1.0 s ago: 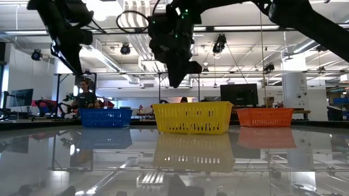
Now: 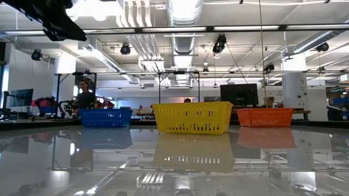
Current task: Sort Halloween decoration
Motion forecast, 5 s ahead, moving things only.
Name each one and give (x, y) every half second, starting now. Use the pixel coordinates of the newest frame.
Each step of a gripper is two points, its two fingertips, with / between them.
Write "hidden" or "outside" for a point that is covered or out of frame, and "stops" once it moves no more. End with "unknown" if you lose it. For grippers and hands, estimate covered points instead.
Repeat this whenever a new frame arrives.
robot's left gripper: (86, 40)/(86, 37) (83, 31)/(83, 27) (85, 25)/(85, 20) (85, 25)/(85, 20) (84, 21)/(84, 15) (84, 21)/(84, 14) (84, 19)/(83, 13) (87, 6)/outside (90, 5)/outside (98, 31)/(98, 26) (89, 65)/(91, 62)
robot's right gripper: outside outside outside (261, 45)/(261, 48) (271, 40)/(268, 44) (288, 29)/(284, 33) (285, 50)/(282, 53) (283, 56)/(279, 58) stops

